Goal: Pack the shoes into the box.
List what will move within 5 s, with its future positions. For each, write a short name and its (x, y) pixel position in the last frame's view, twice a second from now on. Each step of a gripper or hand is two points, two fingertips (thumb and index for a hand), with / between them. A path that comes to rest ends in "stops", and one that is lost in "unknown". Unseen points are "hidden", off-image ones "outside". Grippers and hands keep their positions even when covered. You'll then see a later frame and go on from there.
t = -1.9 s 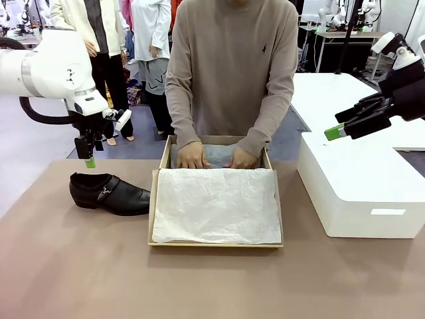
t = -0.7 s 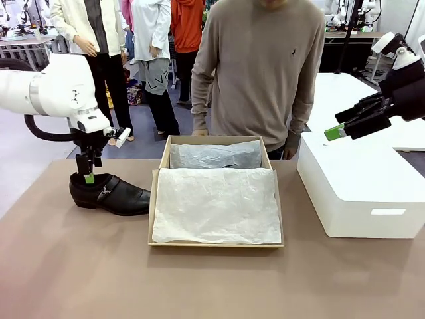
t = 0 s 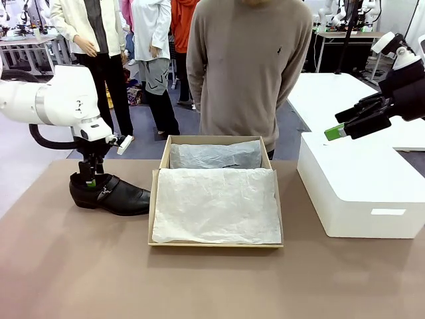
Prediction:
black leather shoe: (110, 195) (110, 195) (110, 195) (111, 194) (106, 185) (92, 163) (89, 143) (91, 140) (93, 137) (102, 132) (122, 126)
robot's left gripper: (92, 188)/(101, 173) (93, 192)/(103, 178) (96, 193)/(102, 183) (97, 188)/(99, 186) (96, 186)/(96, 185) (73, 160)/(73, 159) (66, 140)/(66, 140) (69, 139)/(69, 138) (71, 140)/(70, 140) (78, 131)/(77, 130) (115, 124)/(114, 124)

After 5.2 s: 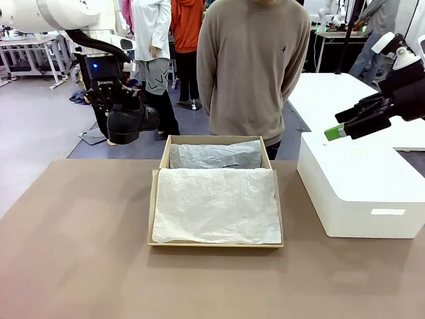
black leather shoe: (131, 124) (140, 121) (148, 119) (173, 117) (177, 119) (187, 122) (197, 124) (206, 127) (214, 130) (216, 133) (220, 138)
robot's left gripper: (118, 124)/(117, 124) (118, 125)/(117, 125) (137, 121)/(136, 122) (167, 120)/(166, 120) (173, 122)/(171, 122) (176, 124)/(175, 124) (201, 128)/(200, 129) (225, 133)/(225, 134) (228, 136)/(227, 136) (231, 138)/(231, 138) (239, 143)/(239, 143)

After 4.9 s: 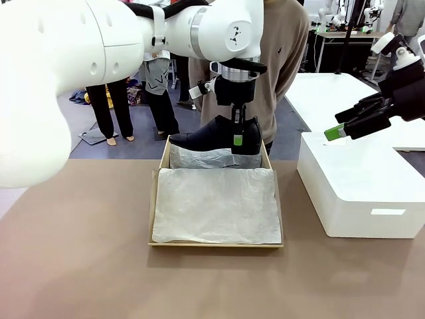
black leather shoe: (220, 138) (222, 140) (222, 144) (222, 148) (223, 152) (224, 154) (223, 157) (223, 171) (222, 178) stops
robot's left gripper: (239, 142)/(239, 143) (242, 144)/(242, 145) (241, 148)/(241, 149) (242, 153)/(242, 153) (244, 155)/(244, 155) (246, 158)/(246, 159) (245, 160)/(245, 161) (244, 160)/(245, 164) (240, 138)/(242, 150) (240, 132)/(242, 148) (240, 132)/(242, 148)

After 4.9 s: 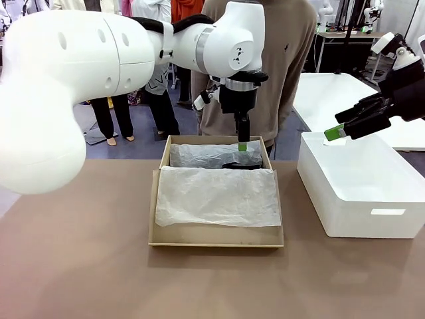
black leather shoe: (222, 178) (222, 178) (222, 178) (222, 178) (222, 177) (225, 162) (219, 159) (218, 168) (218, 172) (218, 172) hidden
white tissue paper: (218, 195) (218, 195) (218, 195) (218, 195) (218, 195) (218, 195) (218, 195) (218, 196) (217, 197) (216, 191) (216, 175)
hand on the right: outside (281, 149)/(284, 153) (262, 138)/(264, 147) (234, 157)/(234, 163) (230, 162)/(230, 167) (231, 141)/(230, 146) (226, 145)/(224, 151) (229, 161)/(229, 167) (227, 191)/(234, 207) (223, 202)/(234, 225) (223, 171)/(228, 185)
robot's left gripper: (240, 132)/(242, 148) (247, 117)/(238, 133) (220, 109)/(194, 119) (199, 112)/(167, 118) (202, 113)/(170, 119) (200, 110)/(168, 114) (150, 115)/(127, 110) (115, 127)/(111, 119) (112, 129)/(110, 120) (112, 129)/(110, 120) (110, 130)/(114, 120)

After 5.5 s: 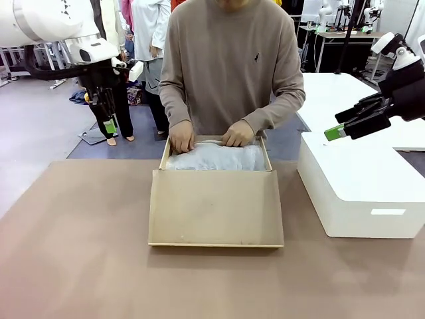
hand on the left: (193, 148)/(186, 152) (207, 126)/(202, 132) (221, 104)/(217, 113) (203, 144)/(199, 150) outside outside outside outside outside outside outside
hand on the right: (222, 140)/(223, 145) (246, 119)/(250, 126) (270, 98)/(277, 106) (280, 156)/(282, 159) (278, 157)/(281, 159) outside outside outside outside outside outside
robot's left gripper: (113, 131)/(115, 127) (111, 129)/(111, 129) (110, 129)/(110, 129) (111, 130)/(111, 130) (120, 141)/(120, 141) (122, 155)/(122, 155) (123, 155)/(123, 155) (127, 166)/(127, 166) (134, 181)/(134, 181) (139, 190)/(139, 190) (139, 190)/(139, 190)

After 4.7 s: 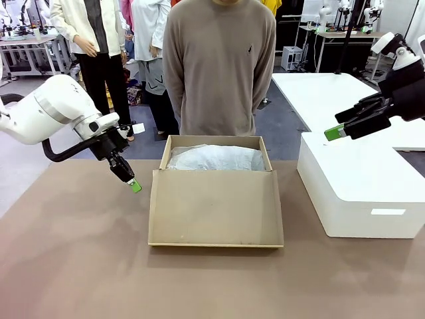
cardboard shoebox with hinged lid: (216, 193) (216, 193) (216, 193) (216, 193) (216, 193) (216, 193) (216, 192) (217, 190) (219, 179) (219, 166) (220, 153)
robot's left gripper: (139, 190)/(139, 190) (139, 190)/(139, 190) (145, 197)/(145, 197) (152, 200)/(152, 200) (157, 205)/(157, 205) (160, 208)/(160, 208) (159, 209)/(159, 209) (161, 205)/(161, 205) (163, 194)/(163, 194) (165, 178)/(165, 178) (166, 163)/(166, 163)

